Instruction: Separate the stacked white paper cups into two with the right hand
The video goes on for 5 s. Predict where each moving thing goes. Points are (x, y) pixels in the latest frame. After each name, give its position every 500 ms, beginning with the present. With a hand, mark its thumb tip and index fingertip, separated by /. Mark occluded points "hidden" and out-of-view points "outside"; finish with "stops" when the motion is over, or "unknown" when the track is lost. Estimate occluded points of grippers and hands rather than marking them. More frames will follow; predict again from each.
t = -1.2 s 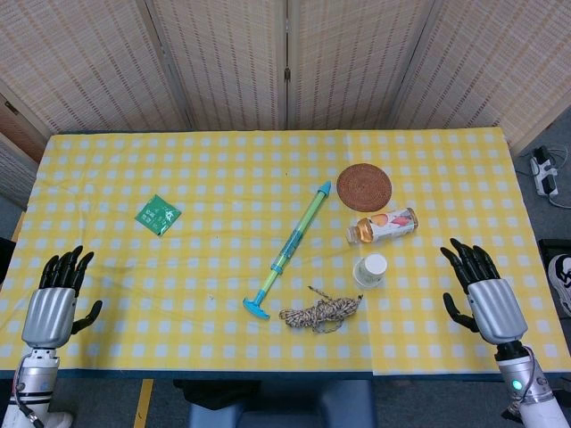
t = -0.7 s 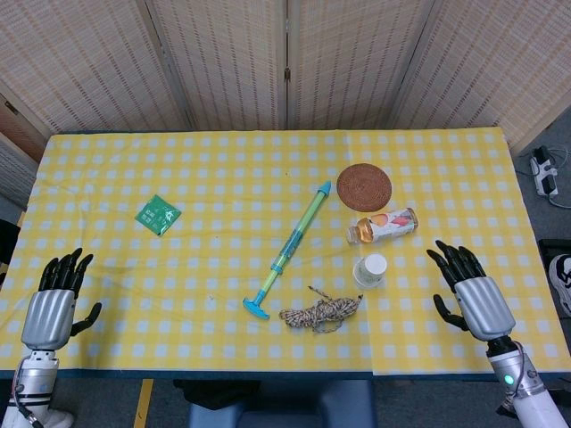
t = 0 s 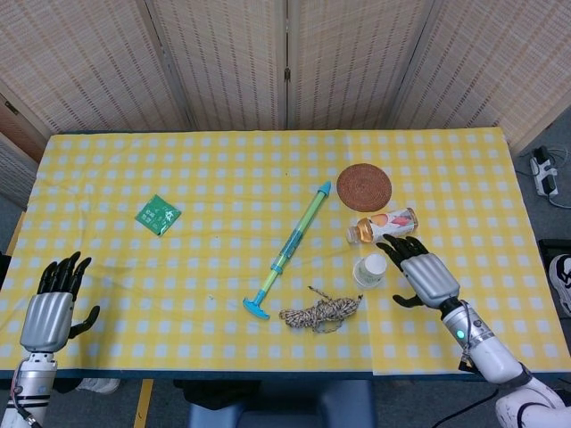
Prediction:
white paper cup: (370, 270) (370, 270) (370, 270) (370, 270) (375, 263) (395, 257) (410, 264) (401, 270) (398, 270) stops
right robot hand: (393, 297)/(377, 243) (378, 287)/(361, 248) (379, 277)/(366, 248) (378, 276)/(368, 253) (385, 270)/(373, 245) (407, 267)/(397, 240) (421, 273)/(413, 247) (410, 276)/(402, 252) (407, 276)/(398, 252) (406, 276)/(397, 252) (410, 275)/(401, 235)

